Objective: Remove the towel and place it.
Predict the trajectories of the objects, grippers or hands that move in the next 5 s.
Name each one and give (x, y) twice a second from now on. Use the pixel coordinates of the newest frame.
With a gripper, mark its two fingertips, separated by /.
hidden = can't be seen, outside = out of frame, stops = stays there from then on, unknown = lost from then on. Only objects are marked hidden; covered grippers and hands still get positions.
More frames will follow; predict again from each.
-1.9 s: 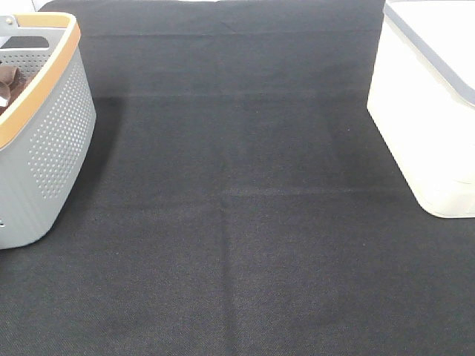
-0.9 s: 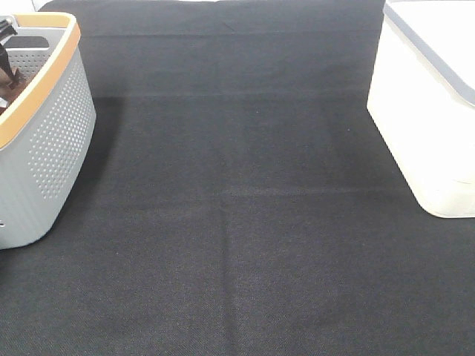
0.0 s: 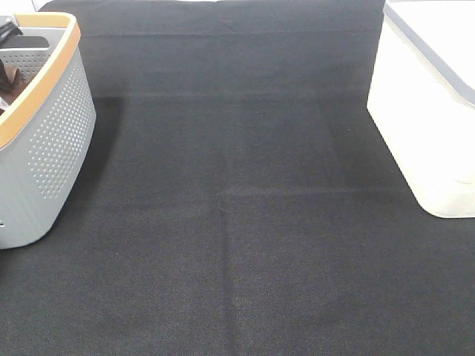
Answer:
brown towel: (4, 92) (3, 88) (2, 77) (17, 53) (38, 24) (114, 23) (231, 49) (246, 57) (258, 61) (254, 45) (257, 58)
right gripper: outside outside outside outside outside outside outside outside (261, 19)/(270, 6) (250, 18)/(262, 4) (241, 14)/(256, 1)

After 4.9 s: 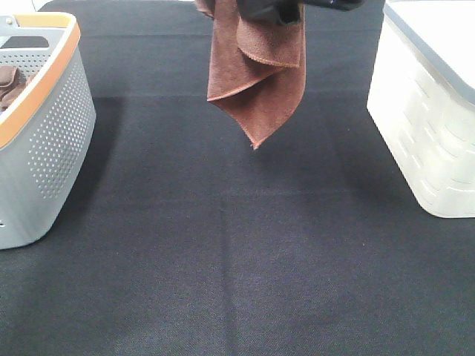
brown towel: (257, 59) (257, 51) (253, 49) (252, 53) (262, 44) (259, 44) (254, 51) (253, 49) (254, 56) (248, 58) (271, 106)
right gripper: (240, 15)/(256, 1) (243, 6)/(256, 0) (201, 12)/(230, 0) (198, 16)/(227, 1) (234, 8)/(244, 2) (256, 9)/(261, 5) (280, 4)/(284, 1) (285, 19)/(289, 16) (289, 30)/(292, 27) (314, 35)/(318, 34) (362, 54)/(366, 54)

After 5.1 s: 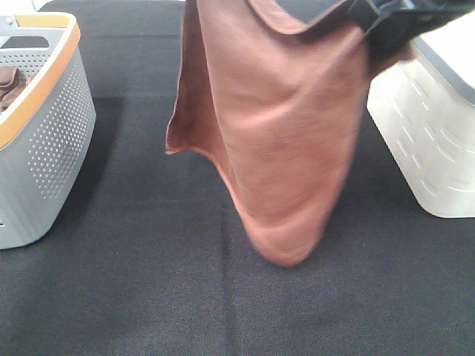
brown towel: (275, 113) (252, 76) (246, 67) (249, 86) (251, 114) (250, 142) (245, 167) (244, 176) (255, 199) stops
left gripper: outside outside outside outside outside (150, 139)/(156, 139) (140, 207)/(147, 207) (120, 231)/(127, 231) (107, 233)/(131, 242) (93, 208)/(143, 228) (79, 162)/(139, 184)
right gripper: (368, 56)/(373, 56) (321, 17)/(326, 16) (293, 17)/(297, 16) (296, 61)/(300, 61) (315, 121)/(320, 121) (330, 173)/(336, 173) (341, 213)/(347, 213) (348, 232)/(354, 232) (339, 244)/(385, 238) (341, 233)/(393, 226) (340, 203)/(400, 198)

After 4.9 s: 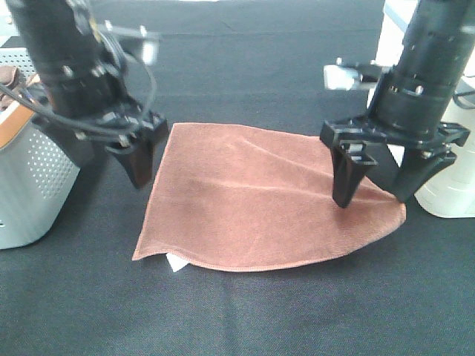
brown towel: (258, 199) (256, 195) (252, 209) stops
left gripper: (81, 166)/(141, 188) (64, 136)/(127, 159) (43, 110)/(114, 134) outside outside outside outside outside outside outside outside
right gripper: (341, 208)/(402, 202) (332, 175)/(391, 174) (327, 192)/(387, 190) outside outside outside outside outside outside outside outside

